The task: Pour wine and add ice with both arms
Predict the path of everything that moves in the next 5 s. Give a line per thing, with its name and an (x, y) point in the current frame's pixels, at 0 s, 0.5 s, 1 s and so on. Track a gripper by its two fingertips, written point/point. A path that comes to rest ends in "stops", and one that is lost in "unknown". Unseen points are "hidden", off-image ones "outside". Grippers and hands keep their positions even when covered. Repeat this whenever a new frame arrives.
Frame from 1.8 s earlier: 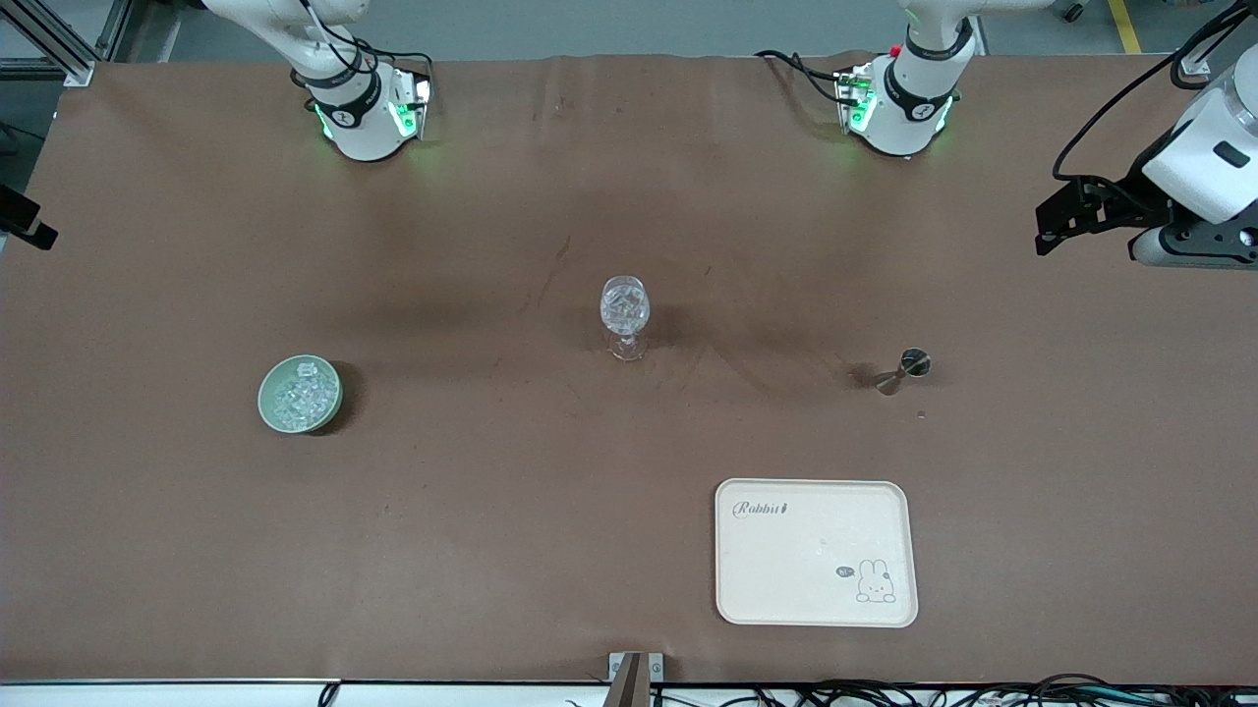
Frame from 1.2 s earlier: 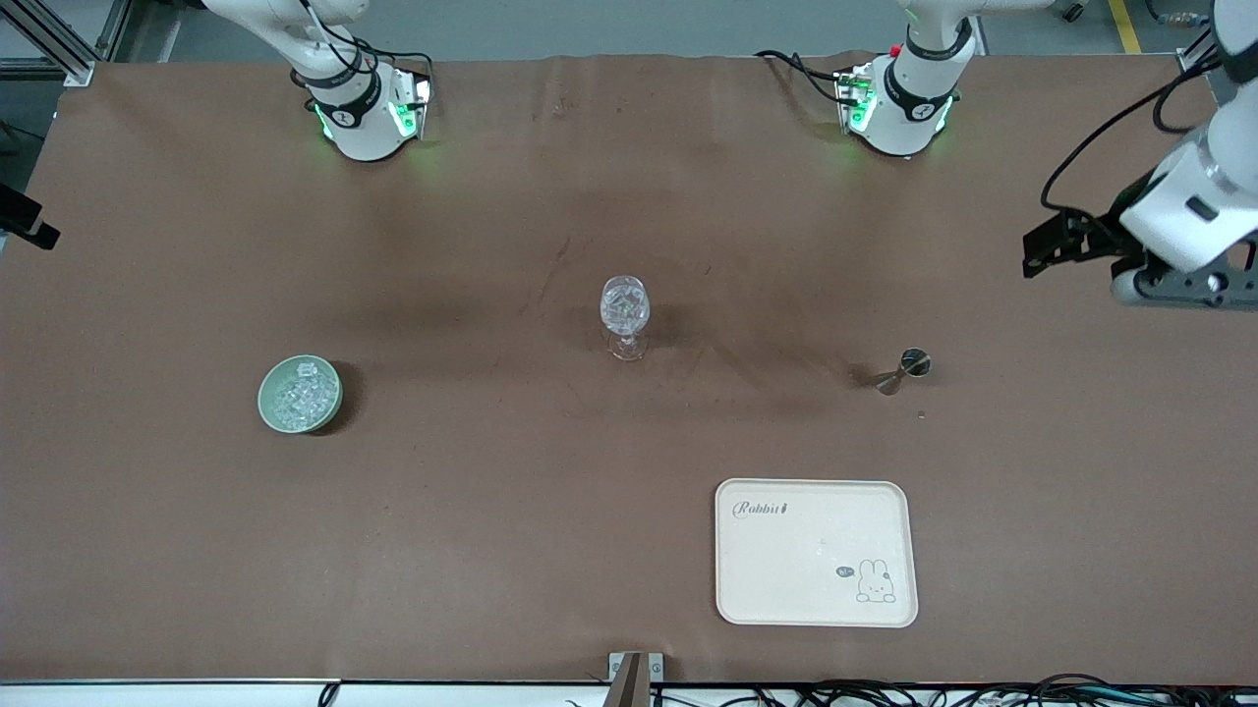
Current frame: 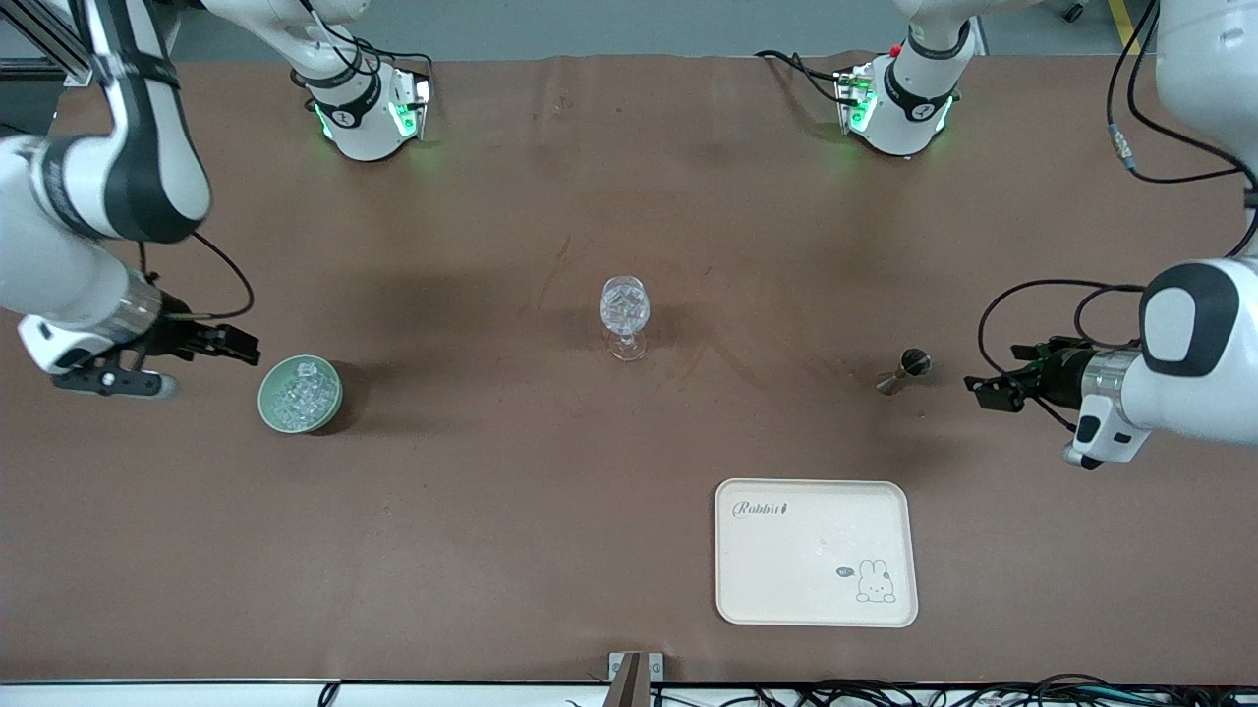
metal jigger: (904, 371) (904, 371) (904, 371) (904, 371) (903, 372) (886, 374) (835, 368) (781, 358) (714, 329) (674, 309) (662, 301)
robot's left gripper: (967, 384)/(1009, 354) (947, 417)/(959, 377) (911, 409)/(918, 370) (898, 398)/(905, 365) (891, 389)/(896, 367) (883, 382)/(886, 372) (844, 381)/(848, 370) (766, 364)/(772, 353) (705, 341)/(711, 329) (685, 318)/(691, 306) (675, 315)/(679, 302)
robot's right gripper: (193, 355)/(254, 359) (250, 386)/(302, 390) (271, 389)/(314, 393) (283, 389)/(311, 391) (286, 388)/(310, 390) (289, 387)/(310, 389) (293, 388)/(307, 389) (252, 383)/(267, 385) (114, 339)/(134, 341) (38, 258)/(60, 261) (34, 253)/(57, 256)

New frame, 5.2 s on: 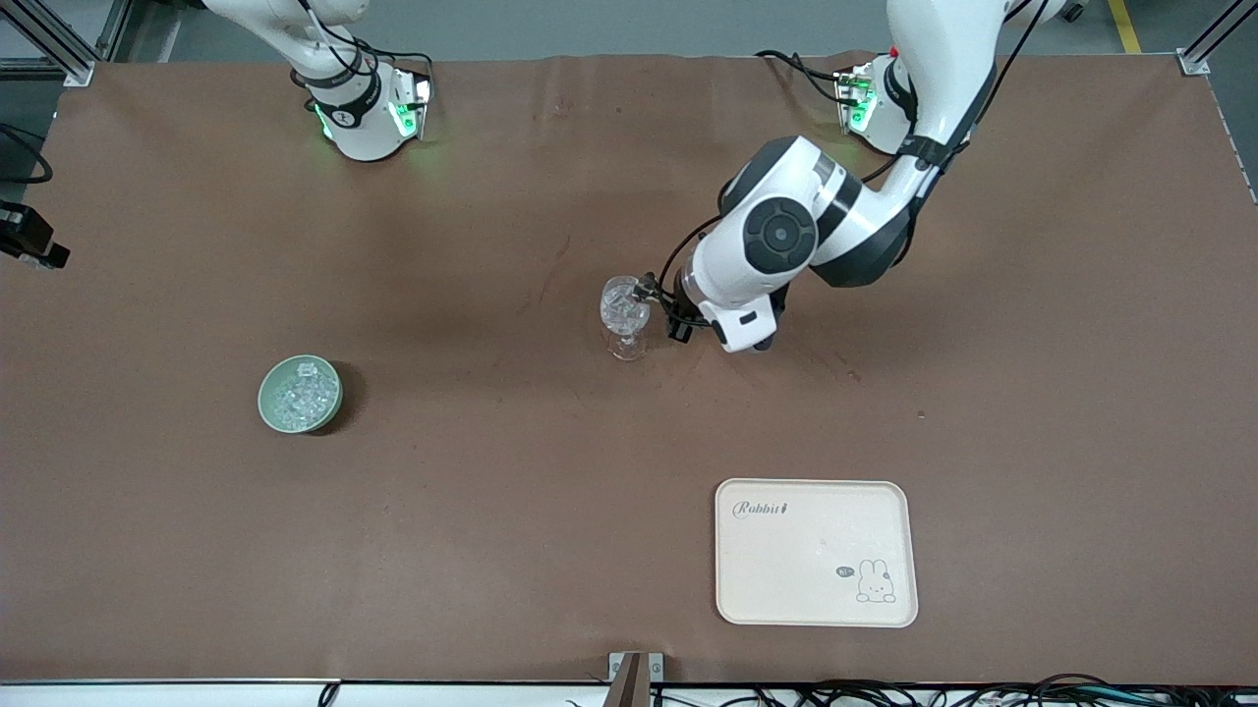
metal jigger: (660, 300) (664, 303) (670, 305) (676, 305) (680, 306) (680, 315) (680, 325) (707, 362) (766, 429) (823, 493) (842, 524)
robot's left gripper: (671, 312)/(675, 300) (672, 315)/(676, 302) (671, 313)/(675, 301) (677, 311)/(683, 299) (674, 305)/(680, 294) (670, 310)/(677, 300) (662, 314)/(669, 304) (715, 362)/(721, 350) (780, 442)/(783, 428) (837, 515)/(836, 502) (836, 539)/(832, 526)
robot's right gripper: (40, 256)/(62, 259) (43, 255)/(65, 258) (44, 255)/(66, 258) (44, 256)/(66, 259) (44, 256)/(66, 259) (44, 256)/(66, 259) (48, 257)/(70, 260) (71, 259)/(92, 261) (256, 256)/(277, 260) (466, 273)/(483, 280) (581, 287)/(596, 294)

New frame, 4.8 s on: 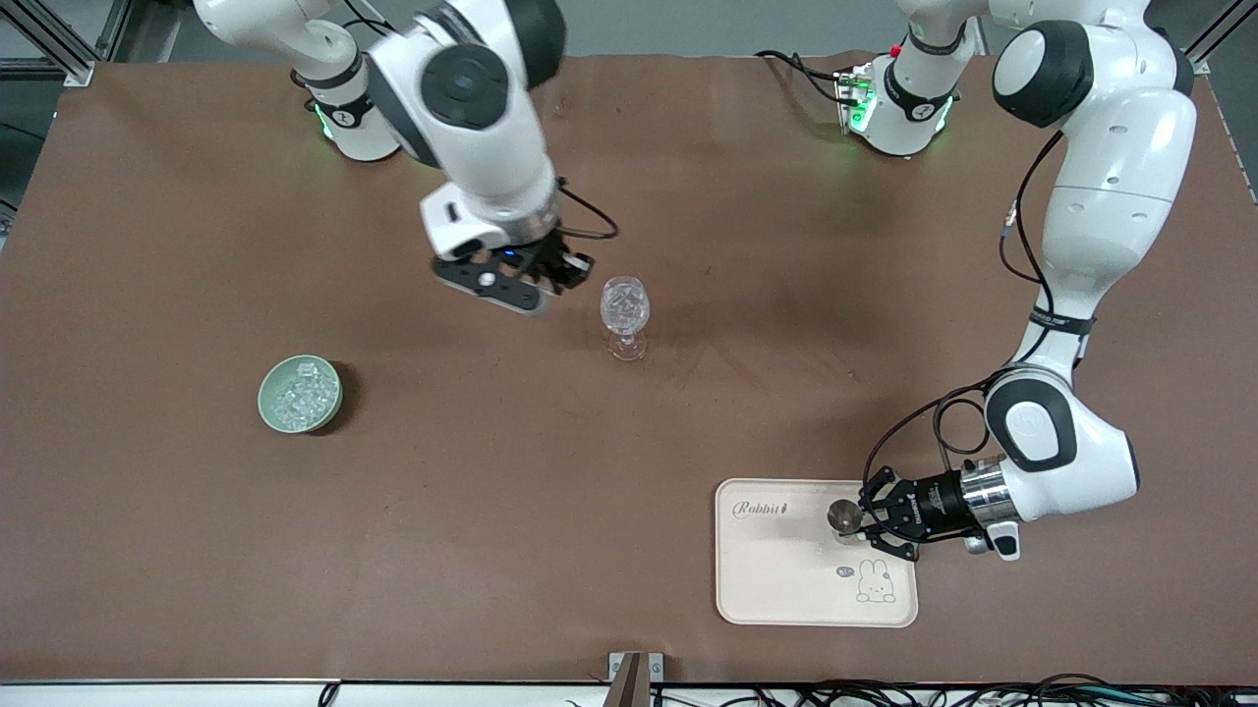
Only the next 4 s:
robot's left gripper: (842, 534)/(839, 521) (840, 542)/(836, 530) (848, 551)/(838, 526) (870, 563)/(851, 508) (920, 526)/(934, 474) (932, 480)/(976, 447) (989, 384)/(1066, 375) (1030, 278)/(1122, 272) (1046, 220)/(1132, 216)
robot's right gripper: (541, 280)/(557, 286) (597, 293)/(612, 299) (603, 291)/(618, 297) (607, 290)/(621, 296) (608, 291)/(622, 297) (599, 287)/(631, 300) (562, 277)/(618, 304) (329, 263)/(397, 296) (95, 274)/(171, 300)

